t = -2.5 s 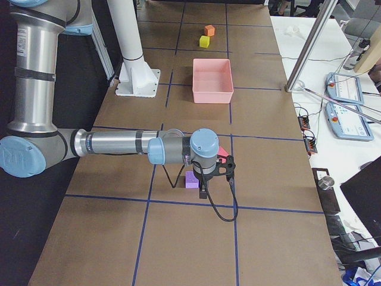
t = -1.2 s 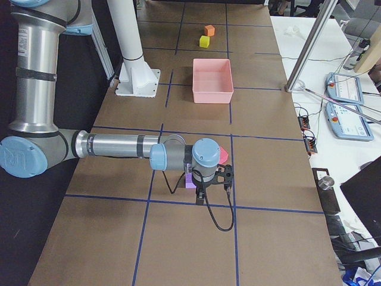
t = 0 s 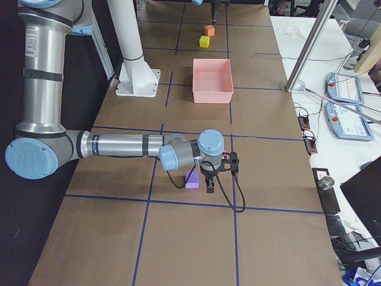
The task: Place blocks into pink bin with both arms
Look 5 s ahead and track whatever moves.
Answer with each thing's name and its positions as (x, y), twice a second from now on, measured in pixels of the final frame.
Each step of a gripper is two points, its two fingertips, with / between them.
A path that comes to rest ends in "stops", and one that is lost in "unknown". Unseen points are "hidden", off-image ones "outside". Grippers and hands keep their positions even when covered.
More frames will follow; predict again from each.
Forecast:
orange block: (210, 30) (210, 30) (210, 31) (211, 33) (212, 41) (213, 48) (208, 61) (201, 78) stops
robot's left gripper: (211, 17)/(212, 22) (207, 22)/(208, 28) (204, 25)/(206, 31) (206, 28)/(207, 31) (214, 29)/(216, 31) (210, 41)/(212, 43) (207, 56)/(209, 58) (207, 57)/(210, 61) (207, 57)/(210, 61) (207, 56)/(210, 60) (208, 54)/(210, 57)
robot's right gripper: (209, 169)/(209, 189) (210, 168)/(211, 187) (210, 167)/(211, 187) (210, 167)/(211, 186) (213, 160)/(215, 179) (215, 152)/(216, 169) (217, 149)/(218, 165) (219, 145)/(220, 160) (218, 141)/(225, 155) (216, 146)/(226, 158) (213, 153)/(223, 165)

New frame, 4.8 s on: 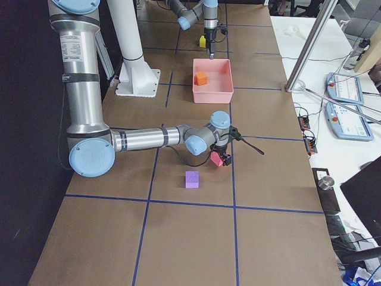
red block: (218, 158) (222, 145) (225, 133) (225, 114) (216, 81) (207, 85) (201, 87) stops
yellow block: (204, 42) (204, 42) (204, 42) (204, 42) hidden hidden (204, 42) (204, 42) (204, 42) (208, 45) (211, 48)
robot's left gripper: (207, 56)/(210, 59) (210, 48)/(213, 51) (208, 38)/(209, 43) (205, 33)/(200, 39) (207, 30)/(201, 36) (208, 31)/(203, 37) (209, 34)/(205, 39) (208, 35)/(205, 41) (206, 37)/(204, 43) (205, 41)/(204, 45) (210, 47)/(210, 49)
robot's right gripper: (214, 152)/(224, 163) (215, 154)/(222, 161) (219, 136)/(225, 145) (223, 98)/(226, 107) (213, 78)/(214, 86) (204, 75)/(205, 85) (206, 73)/(207, 85) (213, 73)/(213, 85) (227, 77)/(225, 91) (224, 99)/(219, 114) (211, 128)/(208, 143)

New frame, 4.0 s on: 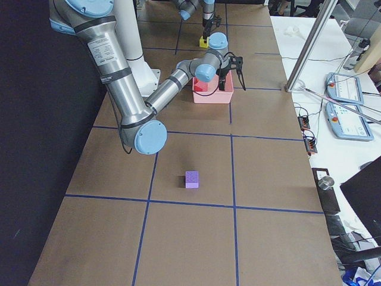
yellow block: (204, 42) (208, 45) (211, 48) (214, 52) (217, 58) (217, 64) (217, 70) stops
robot's left gripper: (206, 37)/(204, 43) (205, 41)/(204, 45) (210, 47)/(210, 49) (214, 49)/(215, 50) (216, 55)/(218, 57) (218, 55)/(220, 57) (218, 55)/(220, 57) (218, 55)/(220, 57) (218, 54)/(220, 56) (222, 44)/(223, 44) (222, 33)/(224, 34)
robot's right gripper: (227, 77)/(225, 91) (224, 99)/(219, 114) (211, 128)/(208, 143) (200, 146)/(197, 162) (191, 159)/(188, 175) (187, 170)/(184, 186) (190, 166)/(188, 183) (193, 166)/(193, 183) (193, 171)/(193, 188) stops

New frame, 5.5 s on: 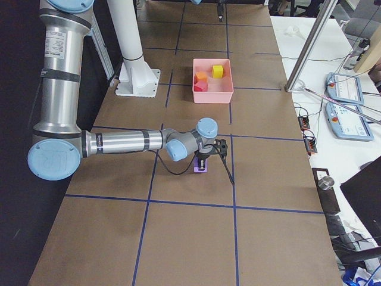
purple block: (201, 164) (208, 137) (214, 110) (217, 99) (216, 95) (216, 91) hidden hidden hidden (216, 91) (216, 91)
robot's left gripper: (221, 19)/(220, 22) (219, 8)/(216, 12) (219, 0)/(215, 6) outside/(217, 3) outside/(218, 3) outside/(217, 3) outside/(215, 3) outside/(215, 2) outside outside outside
robot's right gripper: (199, 159)/(199, 169) (211, 132)/(211, 141) (217, 95)/(215, 103) (210, 74)/(207, 81) (208, 70)/(205, 79) (213, 70)/(209, 81) (217, 80)/(212, 93) (211, 102)/(208, 115) (206, 131)/(205, 148) (197, 167)/(198, 187) (194, 181)/(194, 201)

